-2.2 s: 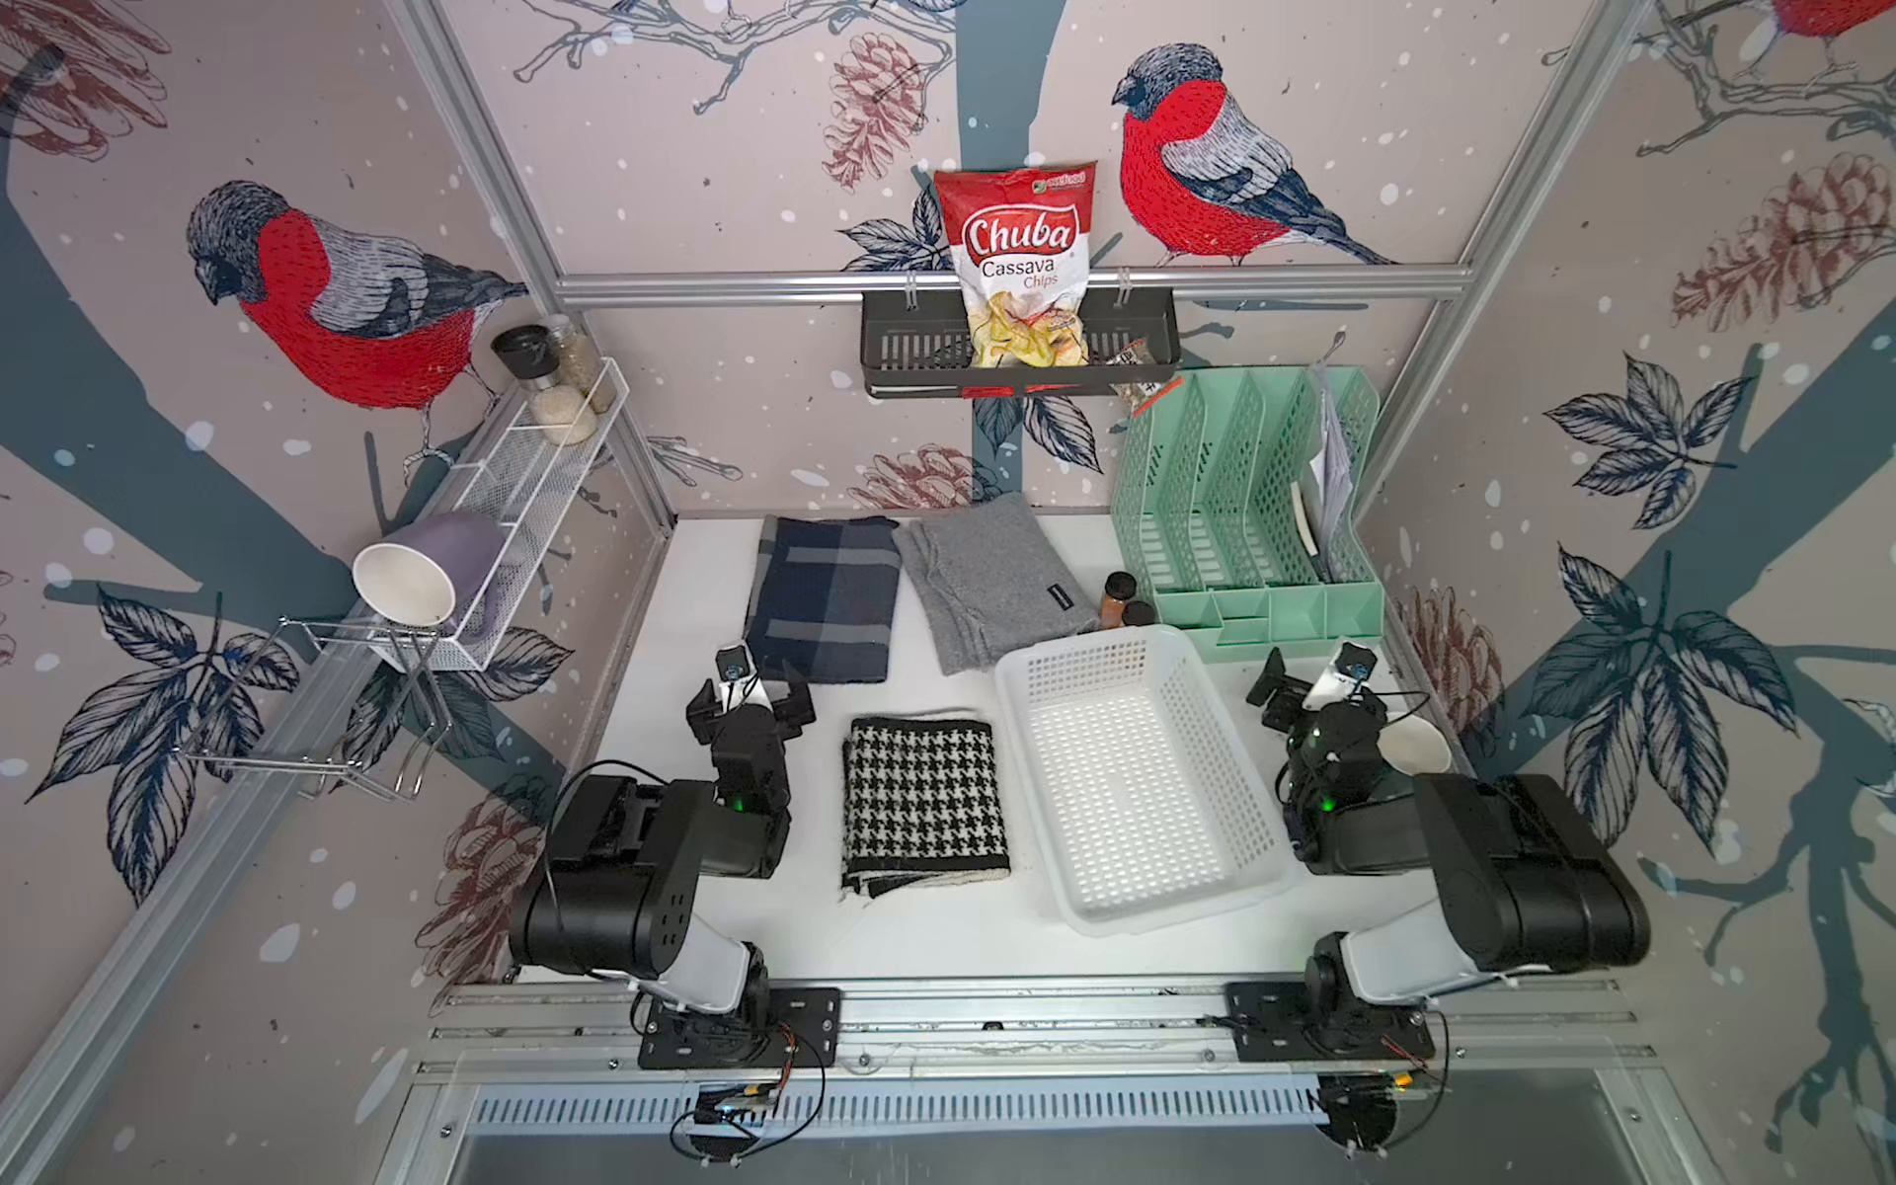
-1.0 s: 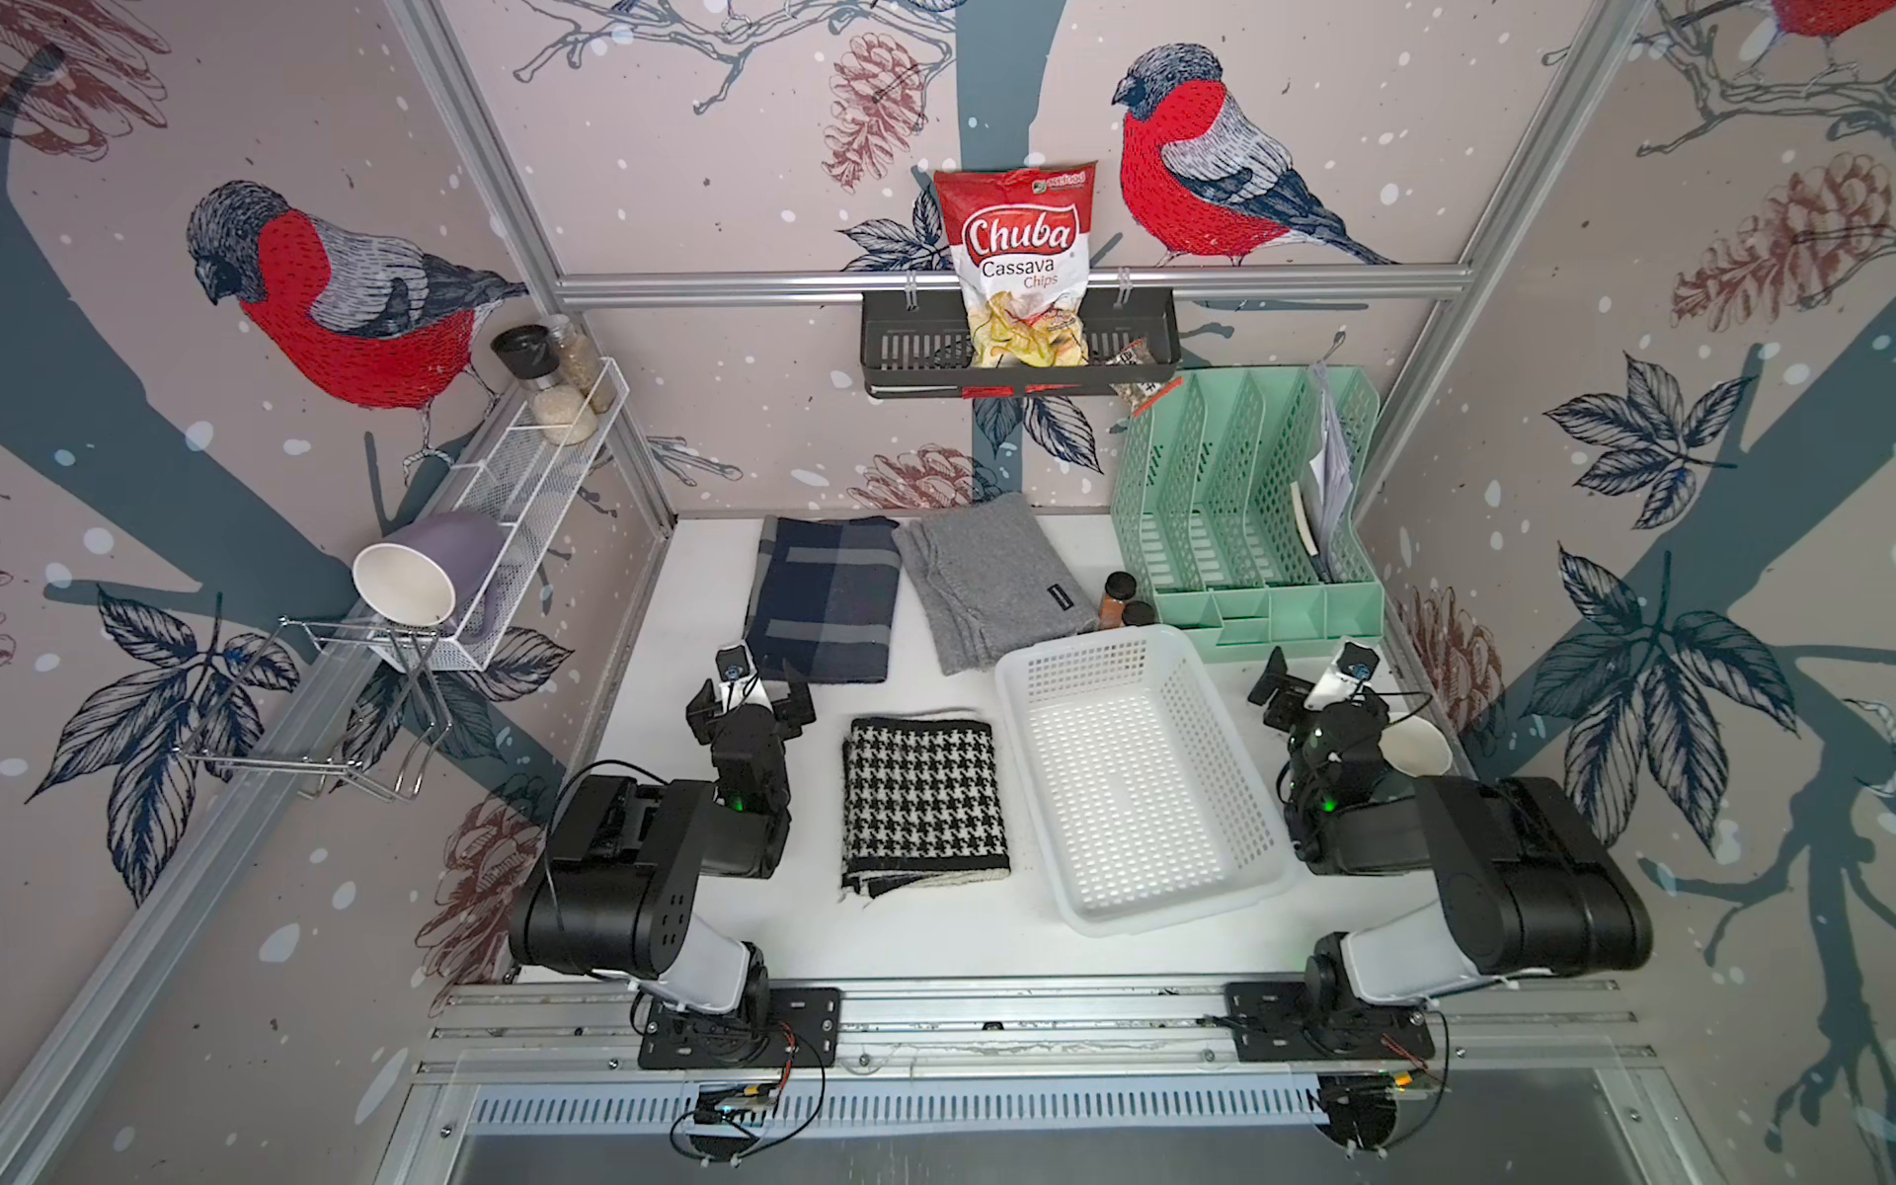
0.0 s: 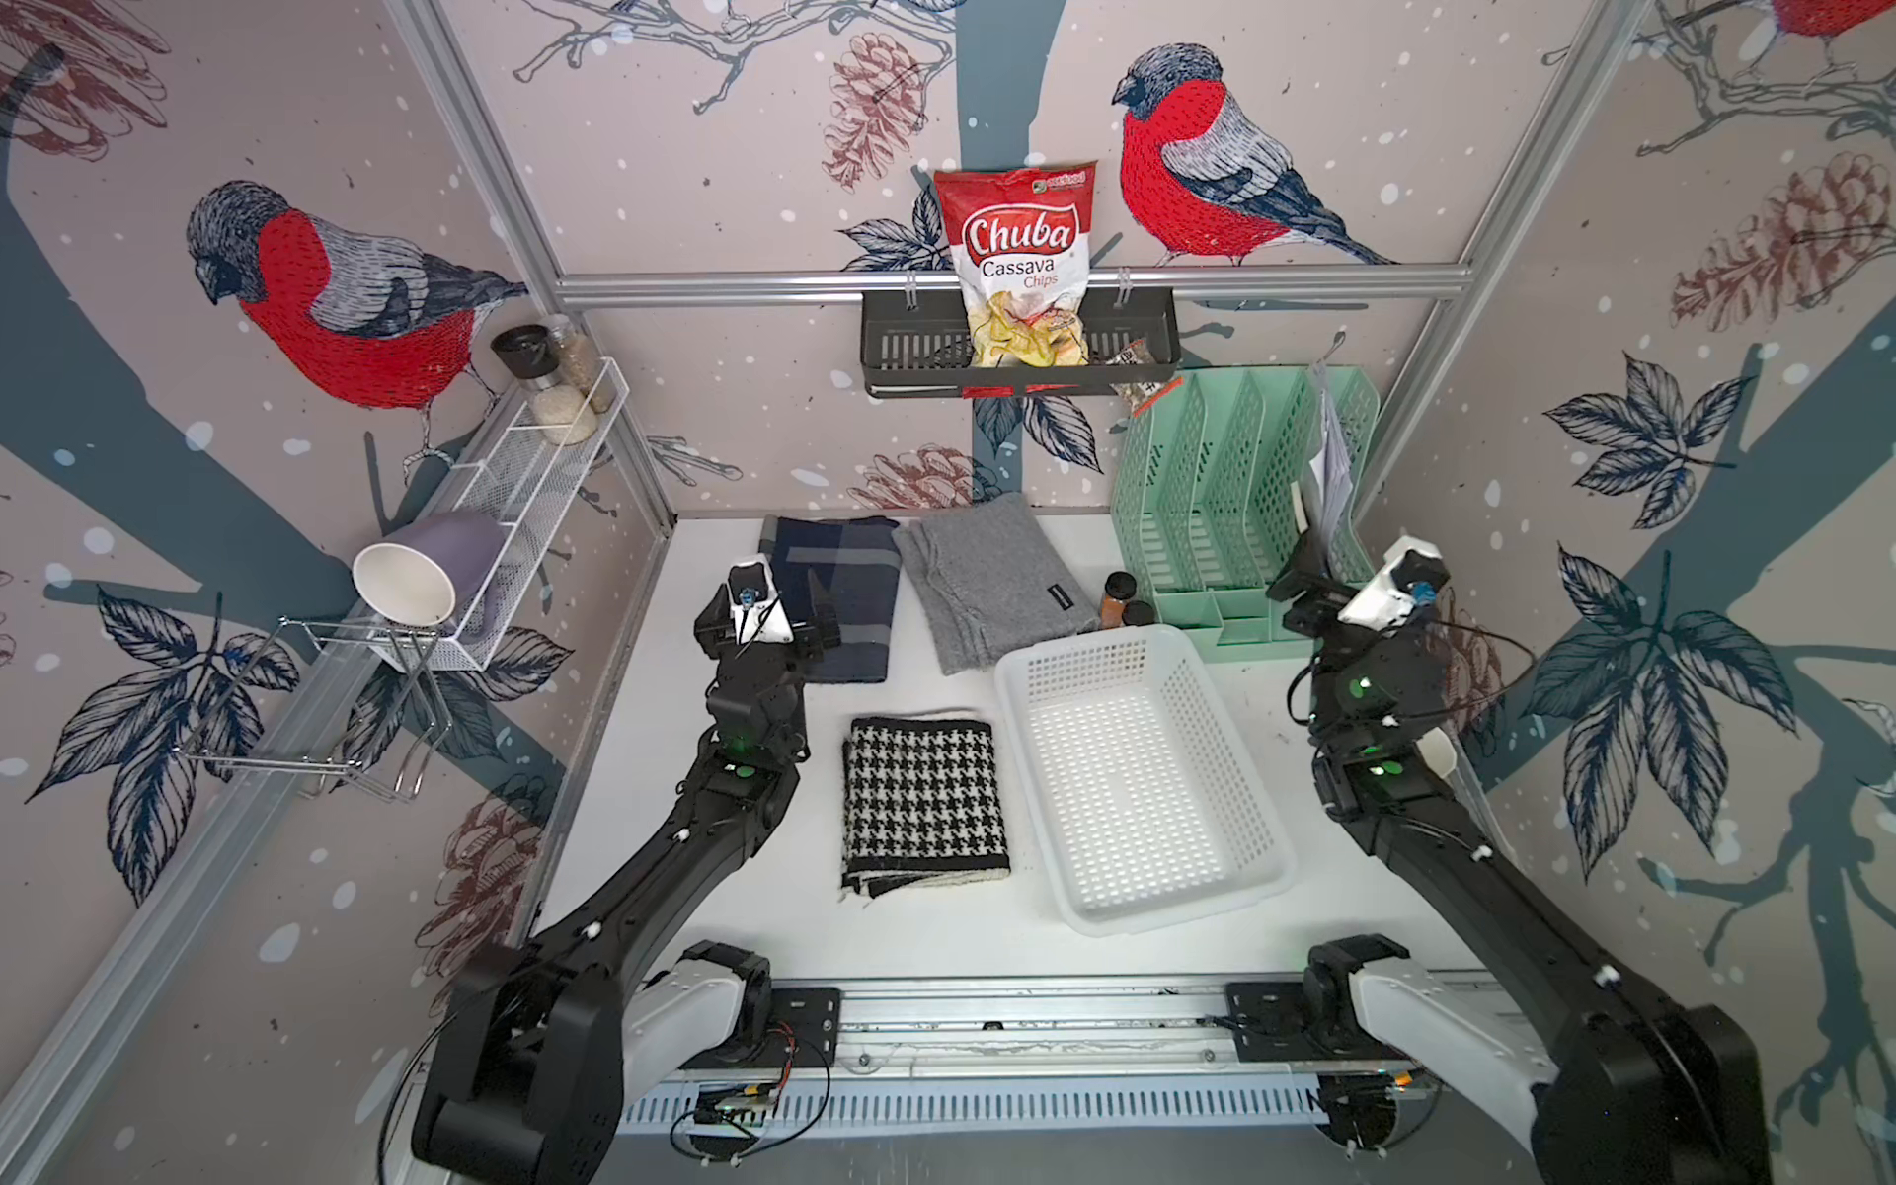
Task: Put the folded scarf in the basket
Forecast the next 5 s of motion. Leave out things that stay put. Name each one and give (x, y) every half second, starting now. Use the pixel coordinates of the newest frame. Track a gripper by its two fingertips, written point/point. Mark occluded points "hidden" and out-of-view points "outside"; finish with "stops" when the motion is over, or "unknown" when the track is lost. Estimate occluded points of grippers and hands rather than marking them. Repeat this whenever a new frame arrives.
white plastic basket: (1141, 773) (1141, 773) (1141, 773) (1141, 773) (1141, 775) (1131, 776) (1137, 777) (1163, 777) (1186, 770) (1199, 780) (1204, 796)
robot's left gripper: (726, 588)/(808, 575) (750, 597)/(811, 560) (810, 694)/(866, 665) (810, 699)/(867, 673) (800, 695)/(857, 667) (793, 695)/(849, 666) (791, 700)/(846, 669) (797, 714)/(849, 684) (807, 724)/(857, 694) stops
robot's right gripper: (1307, 536)/(1394, 565) (1188, 538)/(1254, 573) (1000, 716)/(1060, 710) (991, 779)/(1032, 768) (1012, 782)/(1031, 778) (1017, 759)/(1028, 758) (1009, 694)/(1020, 698) (1105, 655)/(1113, 664) (1155, 659)/(1160, 668) (1185, 689)/(1188, 699) (1182, 692)/(1185, 701)

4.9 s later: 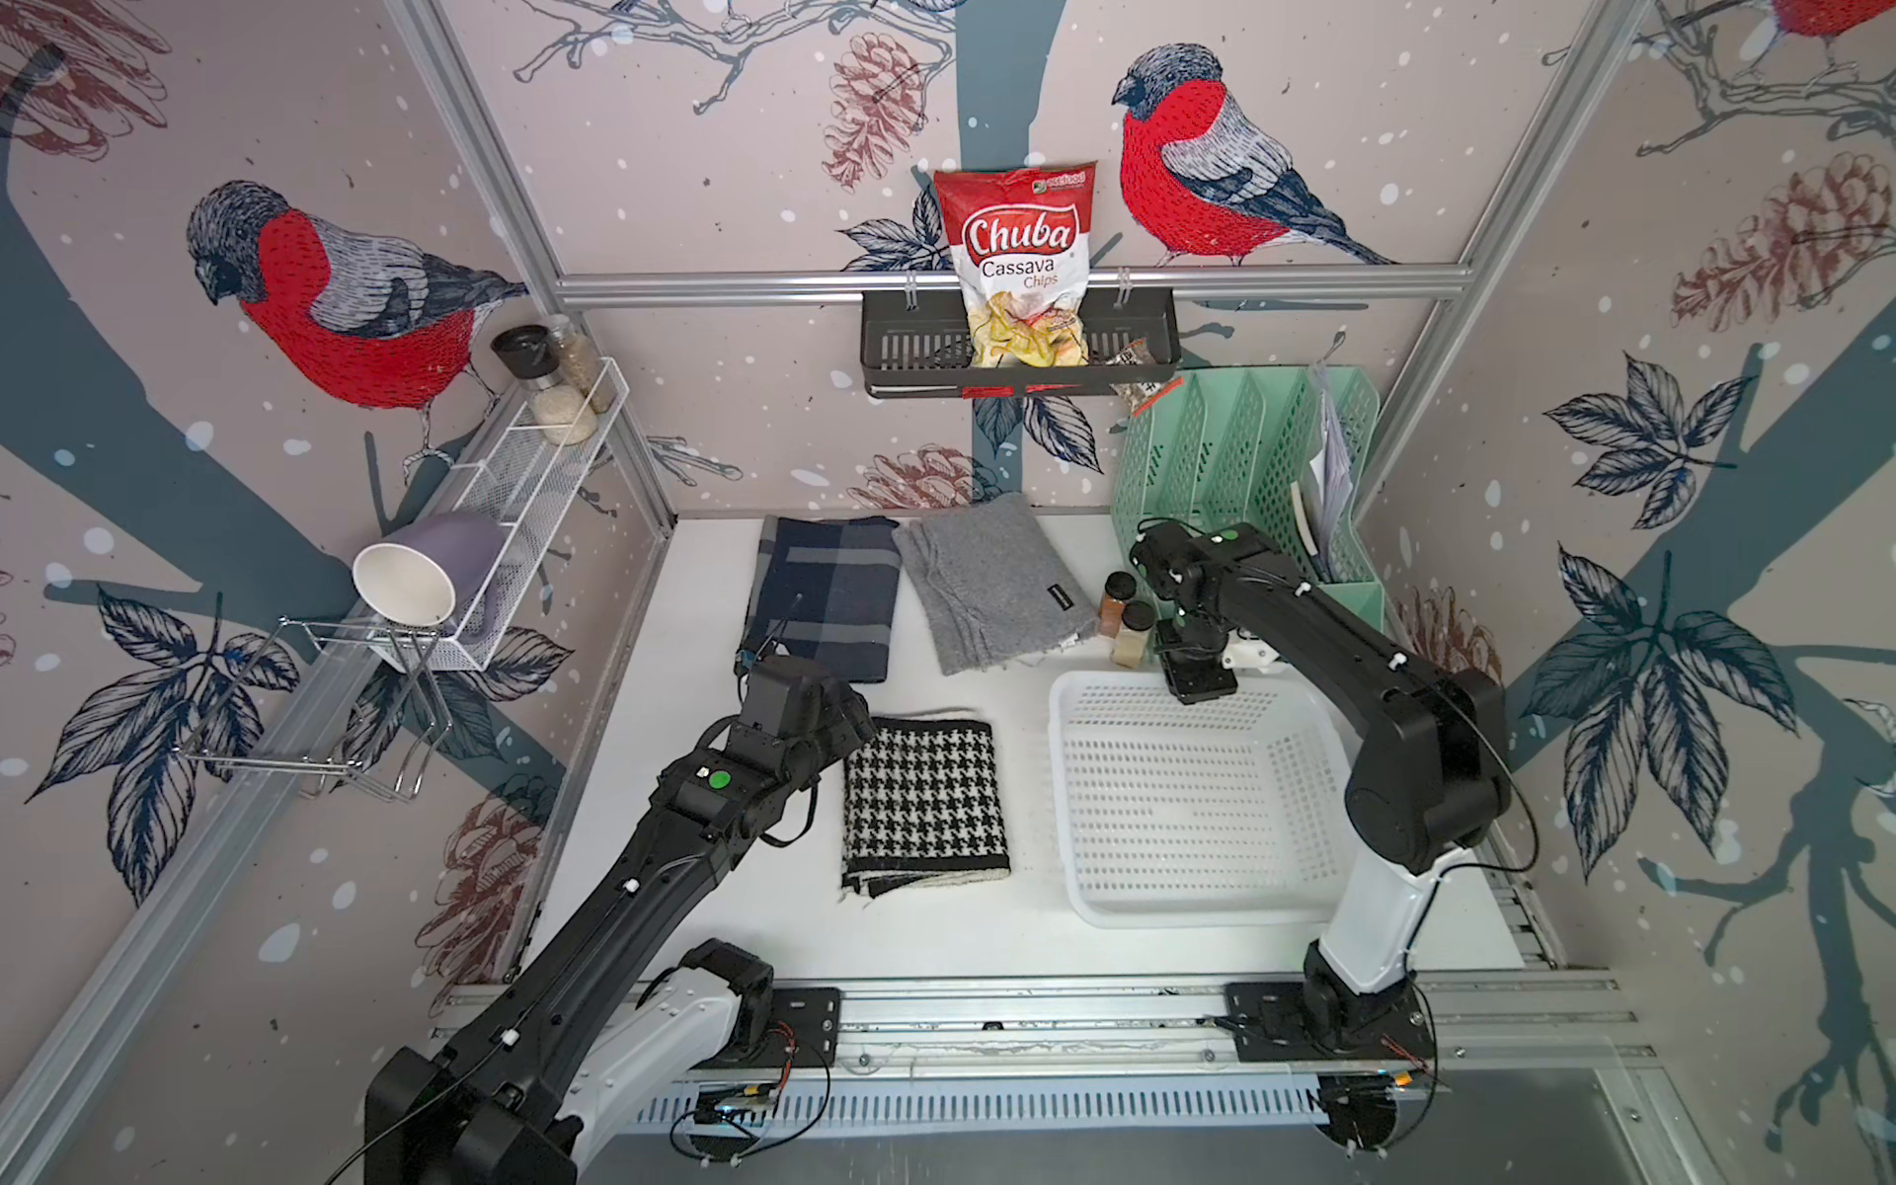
black and white houndstooth scarf: (924, 800) (924, 800) (924, 800) (924, 800) (924, 800) (922, 798) (909, 792) (884, 791) (864, 801) (850, 806) (847, 806)
robot's left gripper: (813, 730)/(863, 699) (814, 735)/(866, 704) (809, 732)/(853, 708) (826, 726)/(866, 709) (840, 741)/(870, 730) (854, 743)/(861, 740) (829, 740)/(832, 739) (794, 768)/(796, 766) (768, 814)/(769, 811) (744, 844)/(761, 780) (745, 762)/(798, 719)
robot's right gripper: (1183, 692)/(1186, 701) (1171, 677)/(1179, 704) (1145, 613)/(1163, 650) (1052, 630)/(1088, 645) (978, 684)/(1012, 686) (973, 709)/(1004, 709) (972, 714)/(1002, 714) (967, 722)/(997, 722) (931, 757)/(979, 754) (892, 785)/(959, 786) (870, 815)/(939, 831)

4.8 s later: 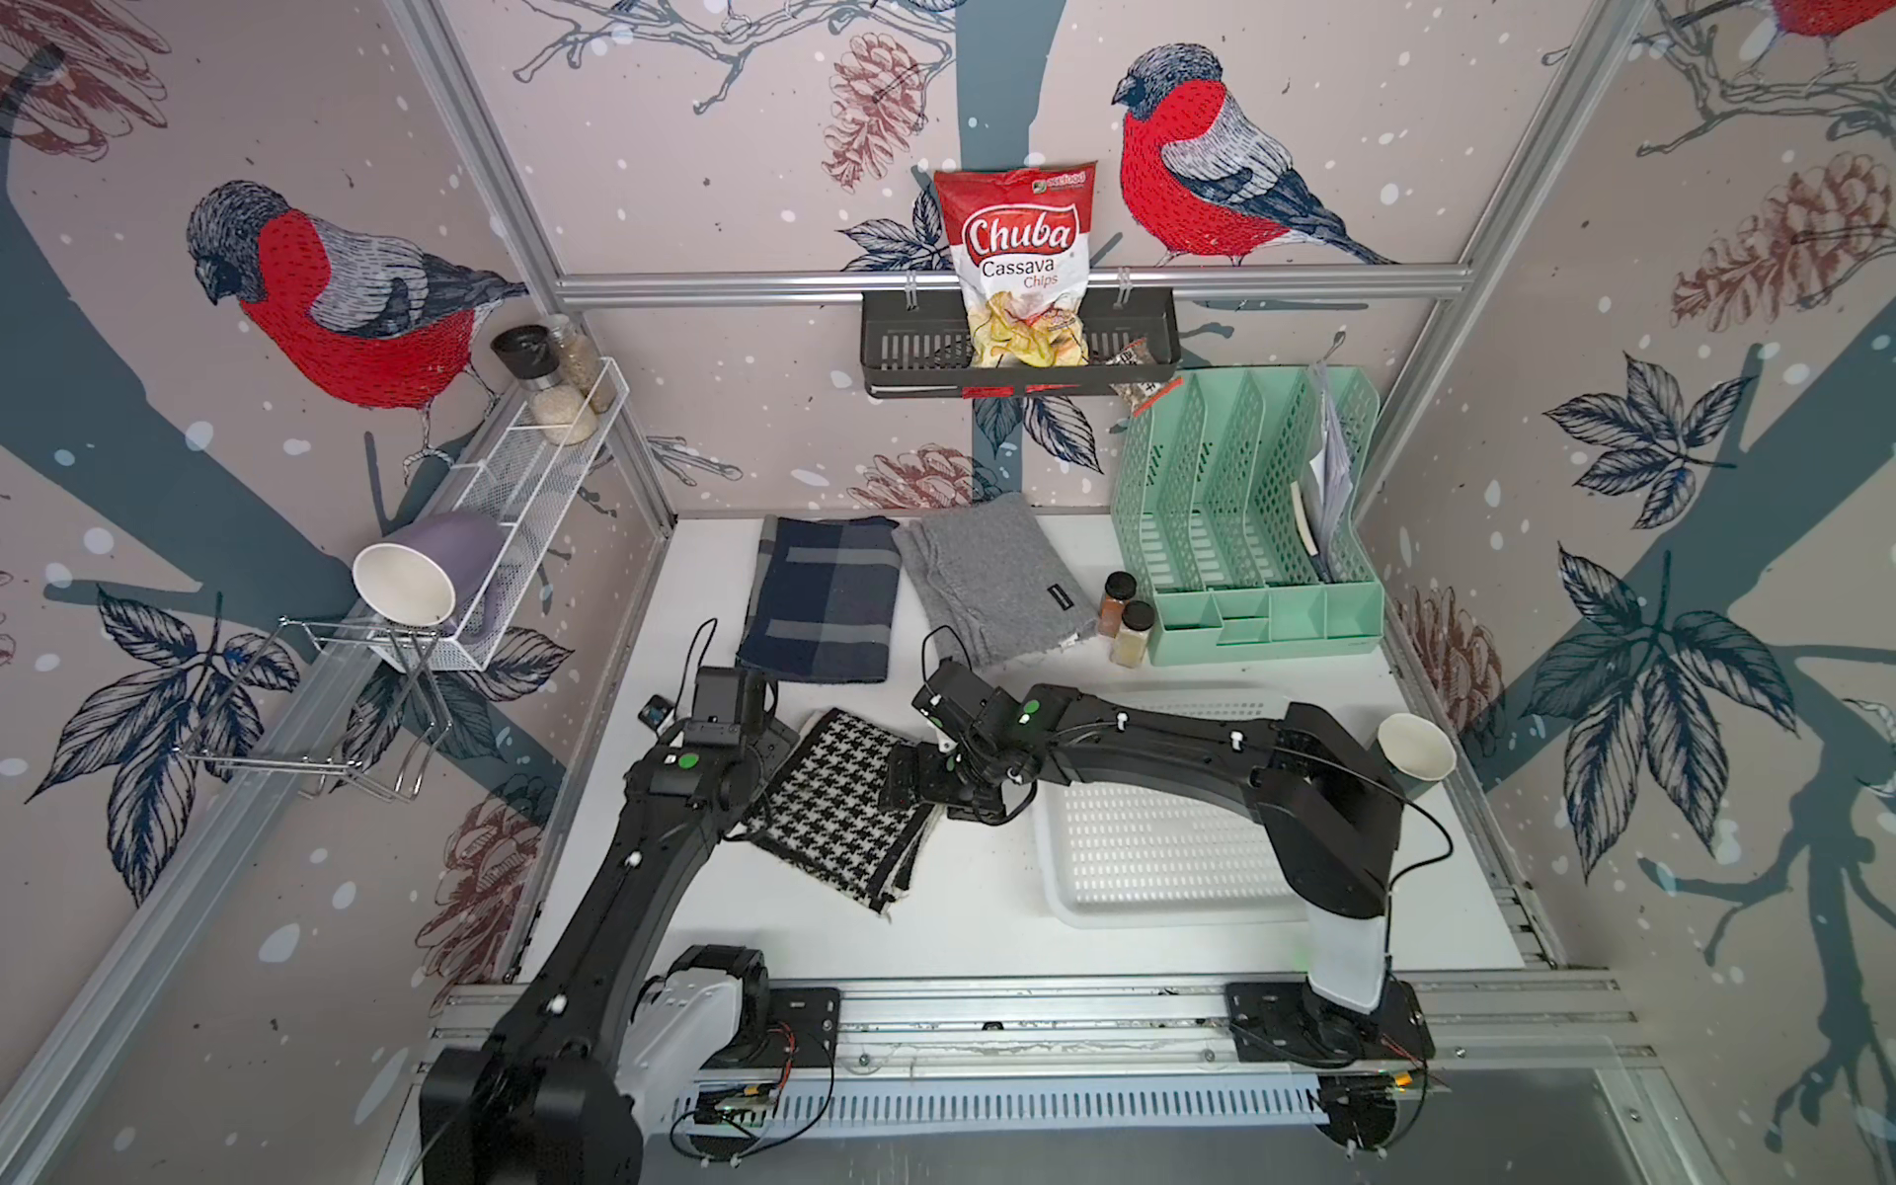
black and white houndstooth scarf: (847, 806) (846, 803) (839, 786) (846, 773) (847, 770) (850, 768) (850, 767) (852, 766) (864, 760) (921, 758) (1030, 758)
robot's left gripper: (728, 791)/(770, 735) (767, 745)/(820, 710) (749, 758)/(800, 720) (752, 782)/(793, 745) (768, 795)/(799, 763) (780, 785)/(796, 767) (788, 778)/(795, 770) (792, 768)/(795, 764) (799, 756)/(802, 752) (845, 742)/(848, 738) (971, 747)/(975, 743)
robot's right gripper: (880, 802)/(947, 813) (863, 826)/(930, 847) (867, 767)/(921, 791) (877, 743)/(927, 759) (881, 756)/(918, 767) (900, 754)/(943, 769) (891, 757)/(920, 767) (897, 765)/(902, 766) (902, 748)/(908, 750) (940, 741)/(946, 743) (1068, 748)/(1075, 751)

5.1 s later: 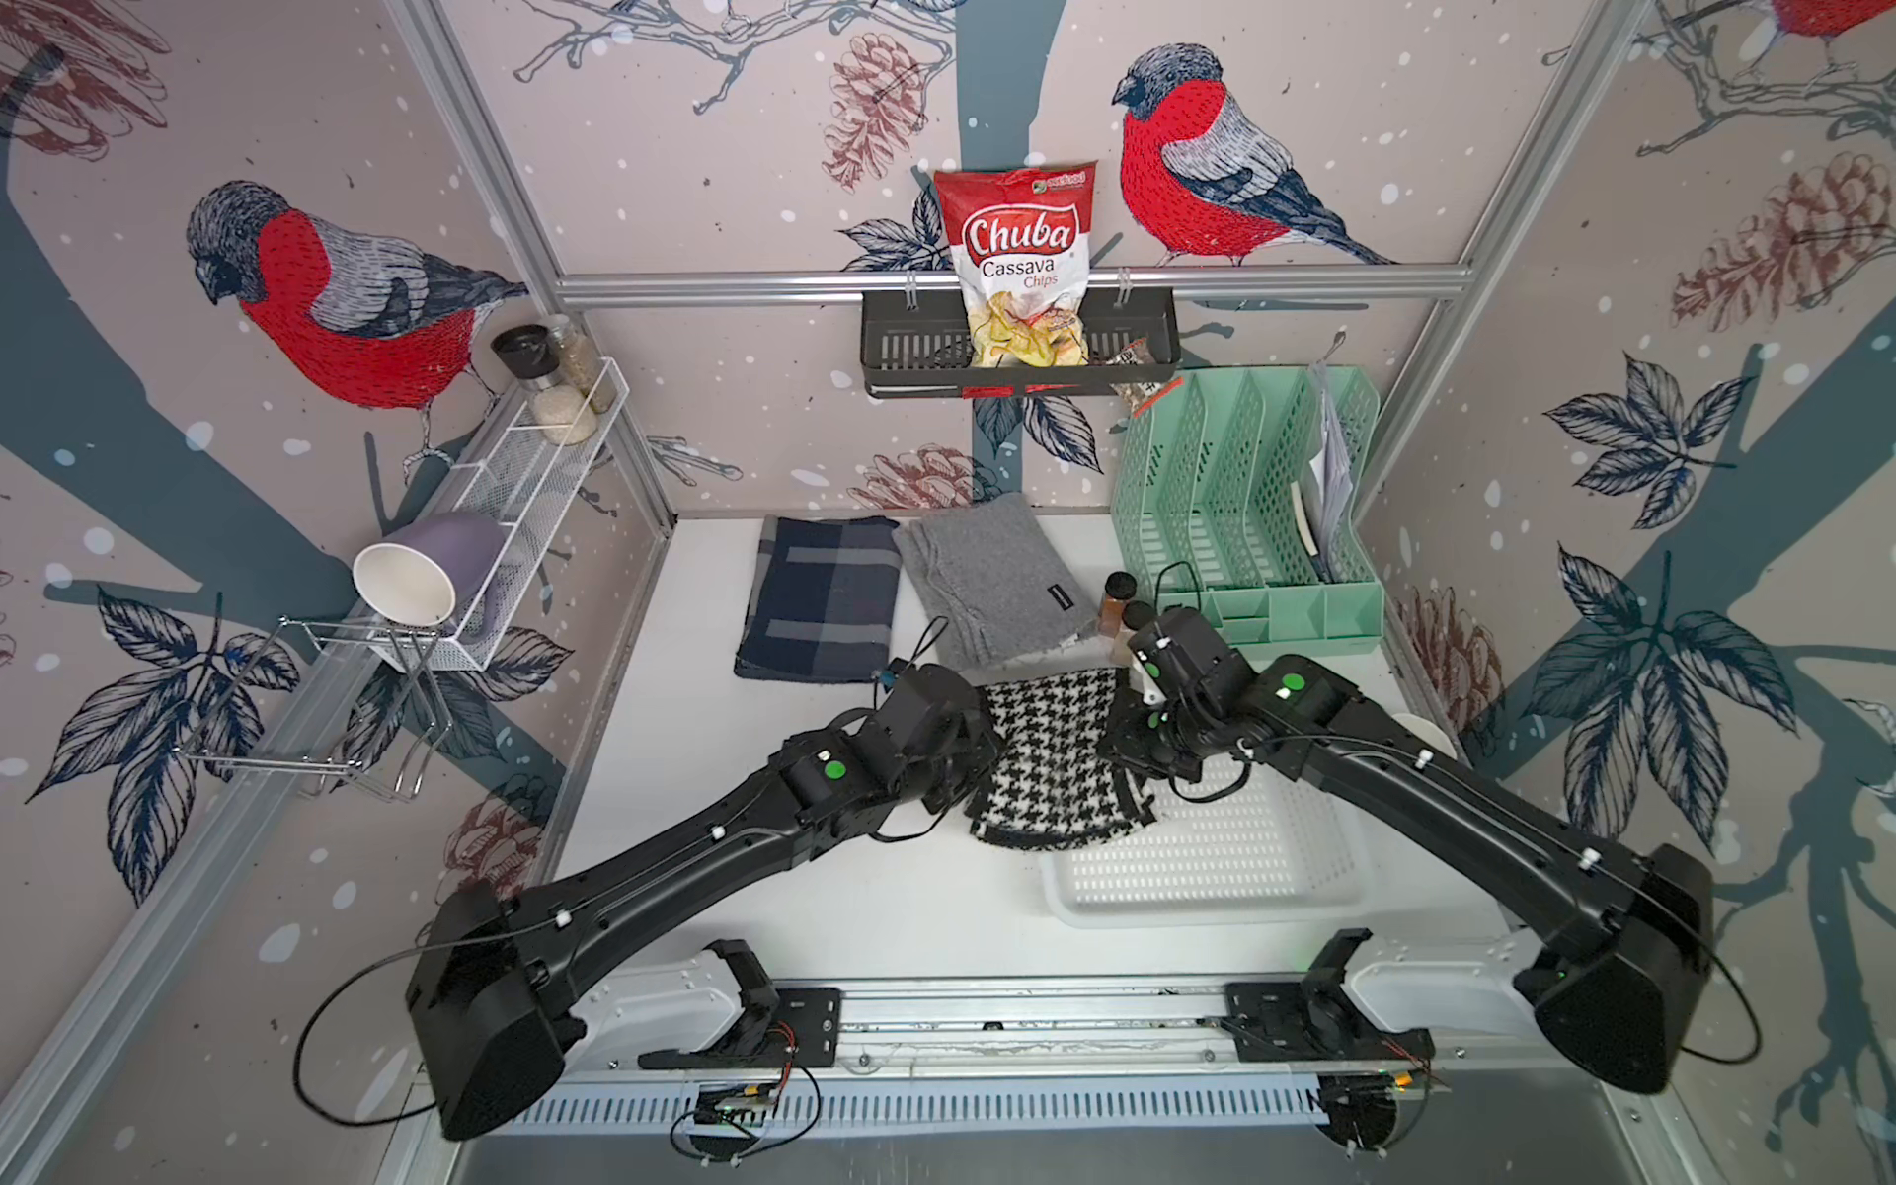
black and white houndstooth scarf: (1058, 758) (1161, 776) (1179, 803) stops
robot's left gripper: (999, 746)/(1003, 742) (1093, 764)/(1097, 761) (1110, 786)/(1115, 783) (1110, 794)/(1115, 792) (1086, 799)/(1119, 785) (1071, 756)/(1107, 740) (917, 666)/(948, 643) (733, 682)/(741, 670) (715, 686)/(726, 662) (726, 665)/(735, 647) (738, 661)/(740, 655)
robot's right gripper: (1098, 748)/(1105, 750) (1212, 774)/(1219, 778) (1230, 804)/(1237, 809) (1232, 812)/(1238, 816) (1223, 776)/(1274, 810) (1228, 724)/(1277, 757) (1150, 678)/(1195, 697) (1104, 667)/(1144, 682) stops

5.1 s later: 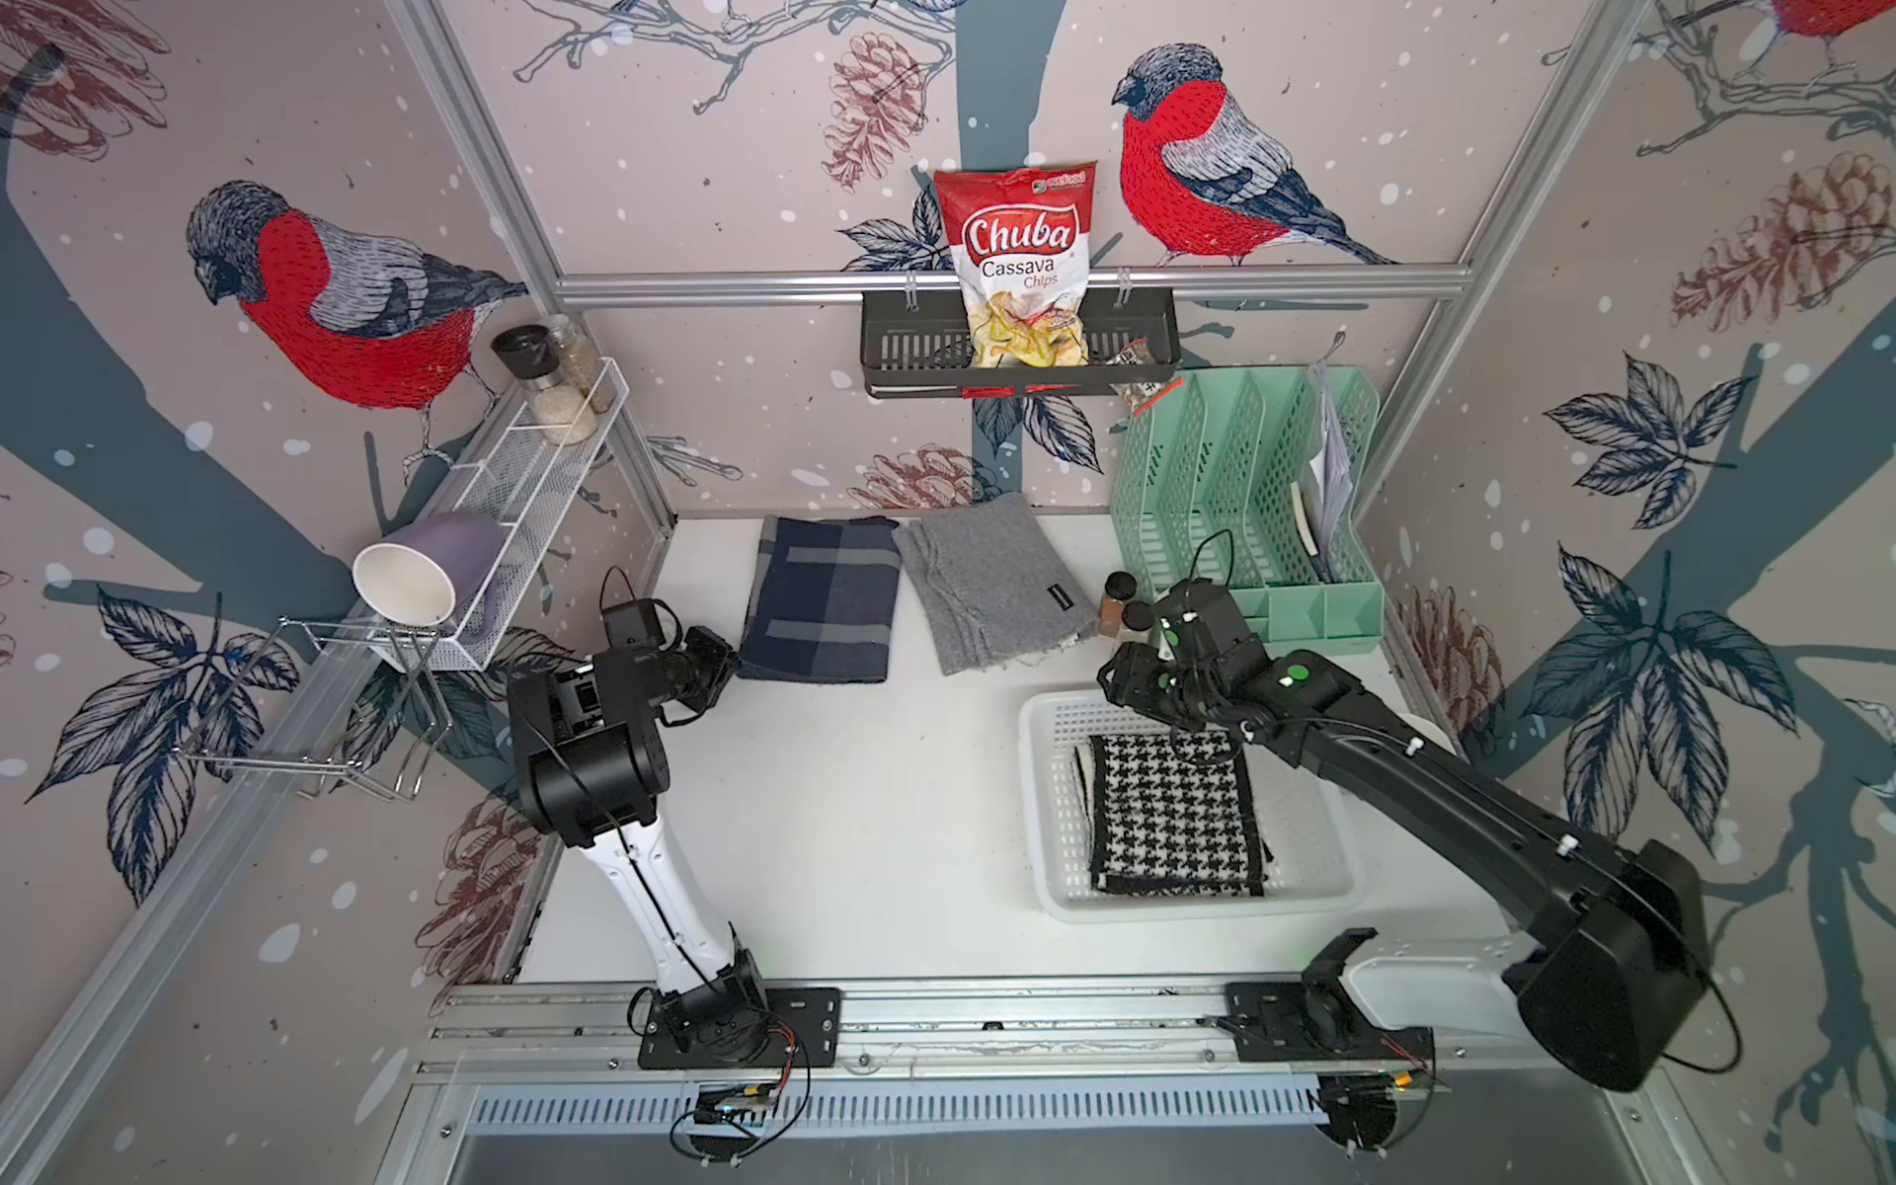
navy plaid scarf: (821, 598) (815, 620) (803, 661) (810, 698) (824, 717) (832, 726) (830, 726) (829, 726) (829, 727) (834, 733) (846, 742)
robot's left gripper: (740, 659)/(741, 659) (740, 689)/(740, 687) (770, 756)/(771, 754) (808, 796)/(808, 794) (858, 812)/(859, 810) (873, 796)/(883, 762) (725, 680)/(764, 632) (700, 661)/(742, 623) (726, 672)/(765, 636) (729, 729)/(764, 684) (725, 759)/(762, 710)
robot's right gripper: (1098, 674)/(1137, 689) (1092, 674)/(1131, 689) (1048, 684)/(1087, 694) (1017, 702)/(1058, 708) (991, 721)/(1036, 724) (964, 717)/(1015, 721) (915, 743)/(975, 751) (876, 754)/(936, 771) (878, 753)/(936, 776) (894, 718)/(949, 736) (914, 703)/(972, 712)

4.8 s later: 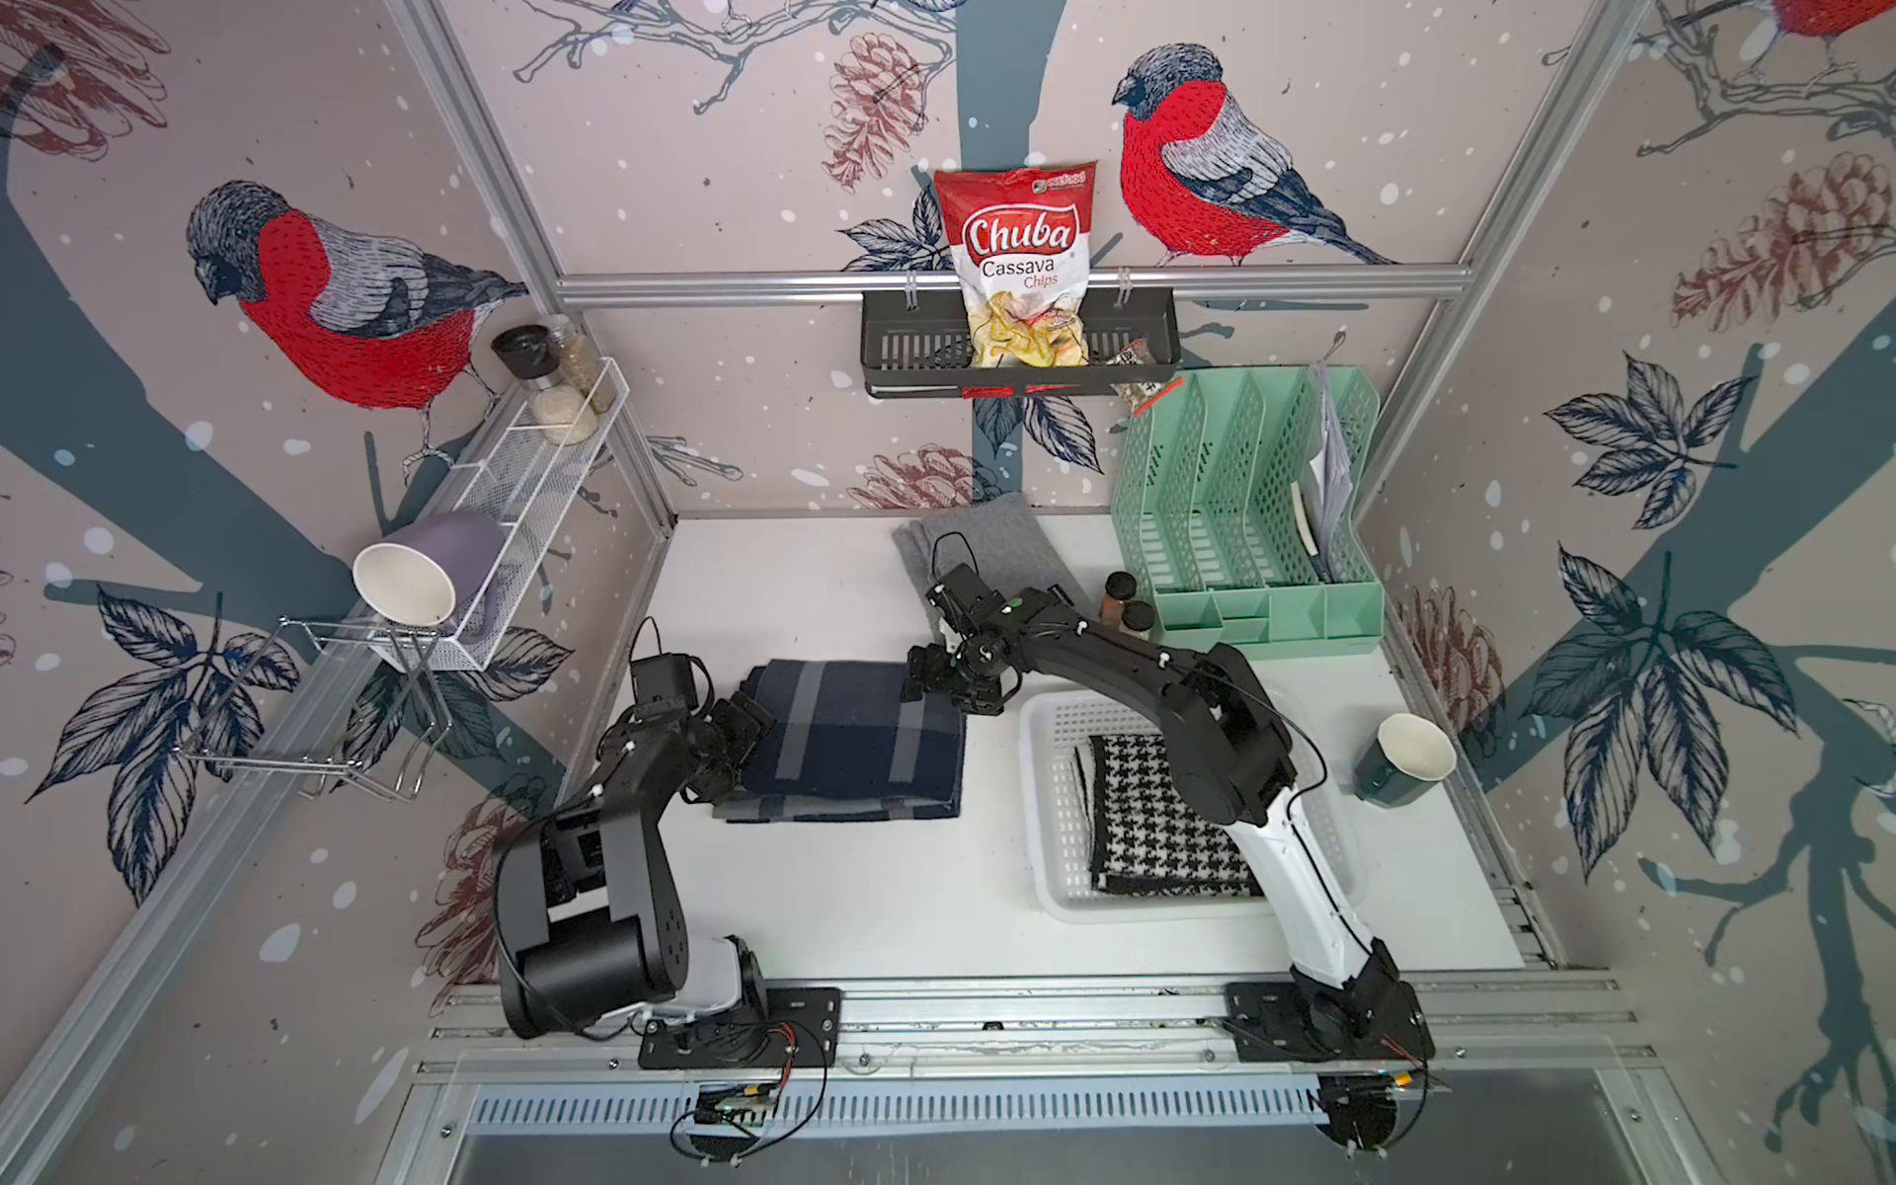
navy plaid scarf: (844, 741) (847, 744) (847, 744) (850, 745) (853, 746) (868, 739) (957, 753) (1046, 767) (1130, 781) (1177, 792) (1188, 797)
robot's left gripper: (739, 771)/(772, 721) (723, 758)/(760, 718) (749, 748)/(769, 726) (767, 741)/(769, 739) (773, 737)/(776, 733) (779, 712)/(782, 708) (821, 679)/(824, 676) (941, 696)/(944, 693) (1061, 744)/(1065, 741) (1096, 759)/(1100, 757) (1095, 773)/(1100, 771)
robot's right gripper: (900, 697)/(956, 709) (914, 719)/(969, 727) (922, 731)/(961, 740) (933, 734)/(938, 735) (921, 716)/(925, 717) (919, 696)/(924, 697) (950, 680)/(955, 681) (1048, 709)/(1054, 709) (1191, 733)/(1198, 735) (1247, 748)/(1254, 750) (1256, 754)/(1262, 757)

